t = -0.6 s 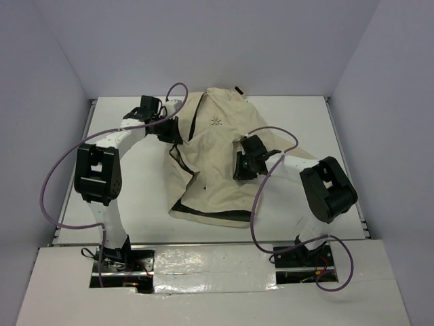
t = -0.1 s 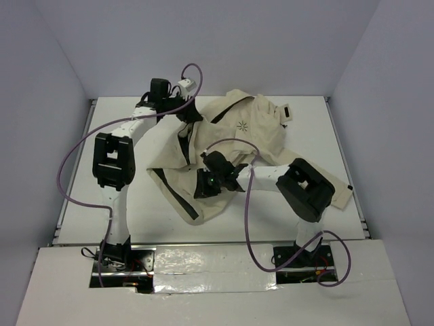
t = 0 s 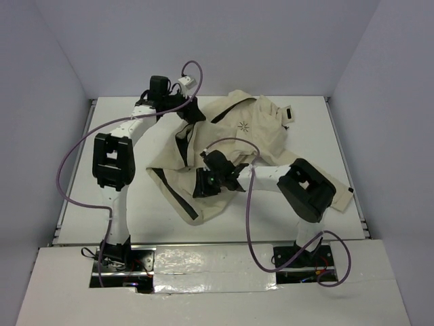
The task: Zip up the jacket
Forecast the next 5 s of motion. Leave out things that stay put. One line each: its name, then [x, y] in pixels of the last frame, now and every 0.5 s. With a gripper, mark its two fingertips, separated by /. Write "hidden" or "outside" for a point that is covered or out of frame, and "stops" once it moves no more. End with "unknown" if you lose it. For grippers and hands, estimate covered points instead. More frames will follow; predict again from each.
robot's left gripper: [198, 110]/[206, 118] [169, 85]/[183, 94] [160, 180]/[168, 179] [174, 166]/[185, 168] [176, 168]/[189, 172] [185, 168]/[186, 168] [179, 164]/[179, 164] [174, 174]/[174, 174] stops
robot's right gripper: [194, 196]/[199, 196] [198, 165]/[207, 162] [186, 131]/[197, 132] [184, 141]/[194, 142] [185, 146]/[195, 149] [188, 149]/[196, 151] [192, 153]/[197, 154] [191, 146]/[196, 142] [179, 163]/[185, 158] [178, 161]/[185, 156] [178, 162]/[180, 161]

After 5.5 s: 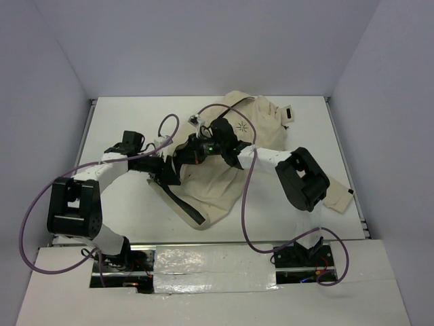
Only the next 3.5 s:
beige jacket with black zipper: [233, 157] [233, 157] [233, 157] [228, 158] [201, 159] [210, 161] stops
robot's left gripper: [174, 178]/[181, 183] [179, 175]/[179, 175] [178, 176]/[178, 176] [166, 174]/[166, 174] [100, 145]/[100, 145] [66, 123]/[91, 126] [49, 131]/[78, 129] [68, 167]/[94, 163]
robot's right gripper: [177, 162]/[177, 162] [177, 162]/[177, 162] [180, 160]/[180, 160] [196, 126]/[196, 126] [273, 78]/[273, 78] [284, 65]/[307, 66] [308, 90]/[331, 100] [307, 123]/[329, 135]

